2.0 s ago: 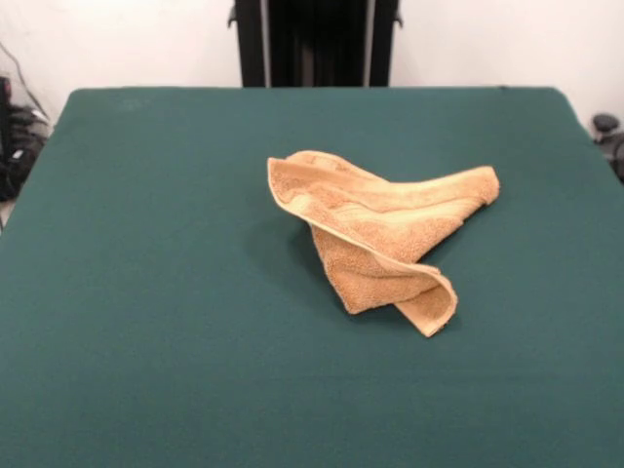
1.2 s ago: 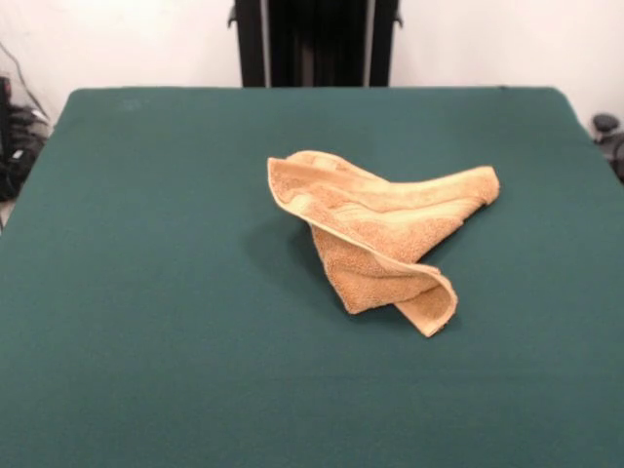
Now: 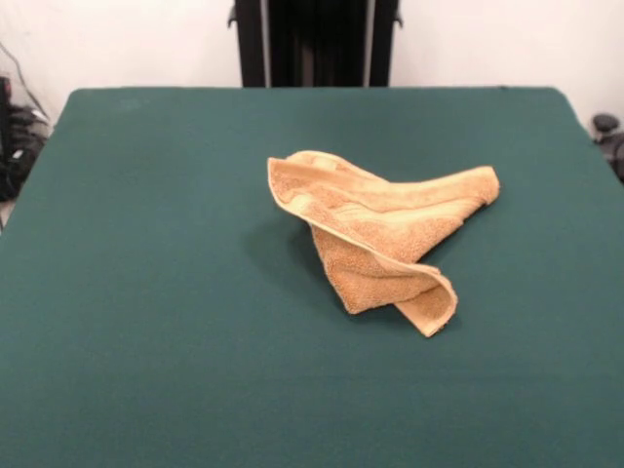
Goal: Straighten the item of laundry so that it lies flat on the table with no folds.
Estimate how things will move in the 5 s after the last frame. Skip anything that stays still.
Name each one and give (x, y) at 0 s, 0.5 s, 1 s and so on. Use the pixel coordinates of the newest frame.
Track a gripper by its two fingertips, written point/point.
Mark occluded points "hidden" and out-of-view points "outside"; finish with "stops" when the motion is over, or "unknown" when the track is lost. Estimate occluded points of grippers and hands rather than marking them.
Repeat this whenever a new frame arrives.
gripper: outside outside outside (258, 20)/(258, 20) (305, 51)/(305, 51) (359, 77)/(359, 77) (363, 99)/(363, 99) (356, 99)/(356, 99) (361, 37)/(361, 37) outside outside

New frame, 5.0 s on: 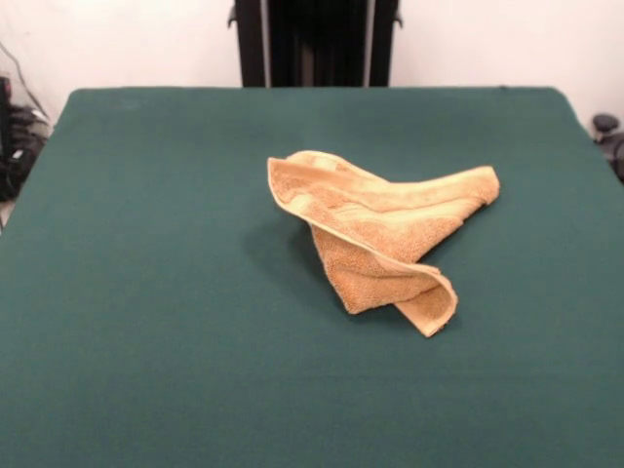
gripper: outside (333, 19)/(333, 19) (325, 52)/(325, 52) (321, 86)/(321, 86) (324, 112)/(324, 112) (313, 146)/(313, 146) (311, 158)/(311, 158) (318, 166)/(318, 166) (323, 177)/(323, 177) (344, 176)/(344, 176) (346, 155)/(346, 155)

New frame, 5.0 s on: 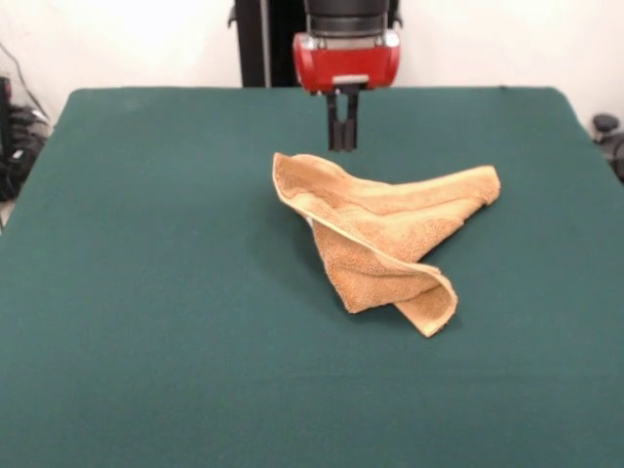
gripper: (346, 155)/(346, 155) (338, 139)/(338, 139) (341, 137)/(341, 137) (360, 136)/(323, 136) (361, 135)/(323, 136) (363, 135)/(325, 136) (360, 131)/(325, 133) (375, 128)/(343, 134) (382, 127)/(352, 136) (394, 132)/(365, 144) (384, 128)/(356, 141)

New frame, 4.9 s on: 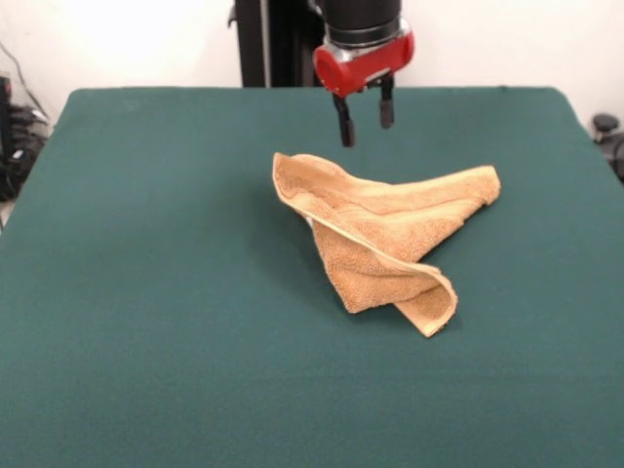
gripper: (387, 129)/(359, 142) (371, 124)/(343, 139) (372, 115)/(344, 130) (380, 96)/(353, 111) (383, 84)/(356, 99) (367, 59)/(340, 74) (368, 40)/(343, 54) (389, 63)/(365, 77) (412, 122)/(383, 140) (390, 162)/(358, 182) (364, 172)/(329, 191)

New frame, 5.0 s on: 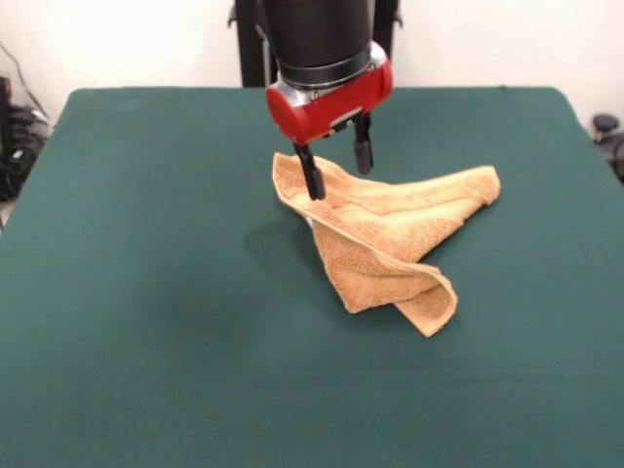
gripper: (364, 172)/(329, 191) (363, 174)/(328, 193) (377, 178)/(345, 198) (376, 160)/(344, 180) (349, 146)/(315, 163) (332, 146)/(298, 162) (332, 163)/(298, 179) (347, 189)/(315, 205) (351, 188)/(321, 204) (344, 189)/(314, 204) (344, 183)/(314, 198)

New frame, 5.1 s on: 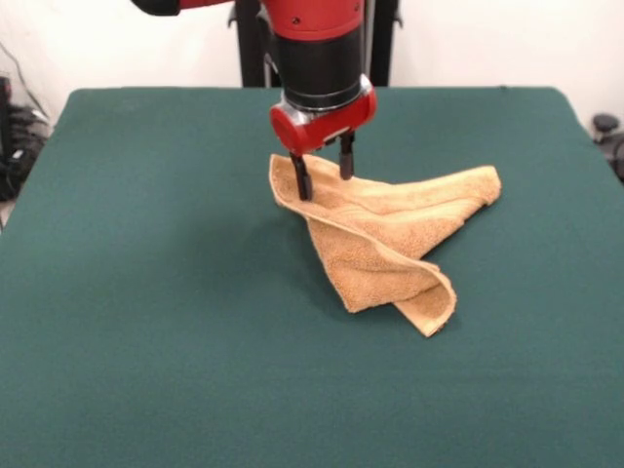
gripper: (344, 180)/(314, 195) (354, 160)/(327, 176) (369, 148)/(344, 165) (368, 140)/(343, 156) (363, 140)/(337, 156) (351, 153)/(325, 168) (351, 170)/(331, 189) (352, 175)/(338, 196) (351, 175)/(337, 196) (324, 167)/(307, 187) (322, 162)/(304, 181)

